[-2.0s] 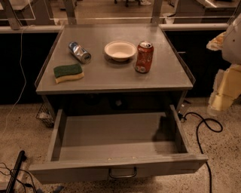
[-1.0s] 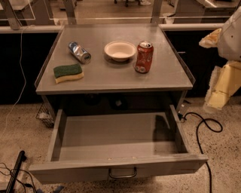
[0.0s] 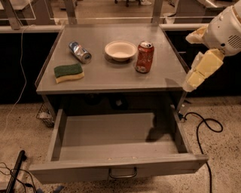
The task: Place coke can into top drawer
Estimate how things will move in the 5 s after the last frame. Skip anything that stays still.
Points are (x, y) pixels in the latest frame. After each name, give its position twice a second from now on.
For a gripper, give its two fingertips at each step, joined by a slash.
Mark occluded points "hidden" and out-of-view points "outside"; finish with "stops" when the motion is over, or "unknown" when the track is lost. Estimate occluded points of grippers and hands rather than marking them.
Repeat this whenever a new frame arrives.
yellow-fingered robot gripper: (187, 89)/(187, 39) (169, 78)/(180, 39) (161, 76)/(176, 41) (155, 73)/(171, 41) (148, 64)/(164, 32) (140, 59)/(157, 26) (131, 60)/(151, 27) (130, 60)/(148, 31) (132, 57)/(145, 36) (133, 54)/(141, 41) (134, 53)/(140, 43)

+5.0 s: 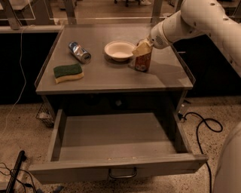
red coke can: (144, 55) (143, 55) (150, 54) (160, 53) (171, 52) (174, 72) (171, 85) (169, 90) (164, 107) (159, 124) (152, 128)
yellow-fingered robot gripper: (134, 53)/(140, 43) (133, 52)/(139, 42) (139, 51)/(146, 40) (150, 50)/(158, 38) (160, 49)/(169, 35) (163, 68)/(174, 55) (160, 81)/(171, 69) (158, 86)/(169, 74) (154, 102)/(164, 91) (149, 119)/(160, 107) (141, 123)/(151, 113)

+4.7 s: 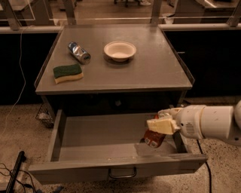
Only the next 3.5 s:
red coke can: (158, 129) (148, 128) (139, 126) (134, 125) (135, 126) (136, 127) stops
yellow-fingered robot gripper: (148, 124)/(158, 113) (138, 123)/(148, 113) (129, 122)/(137, 113) (124, 122)/(131, 113) (126, 123)/(133, 114) (126, 124)/(134, 115) (125, 124)/(138, 112) (124, 125)/(142, 110)

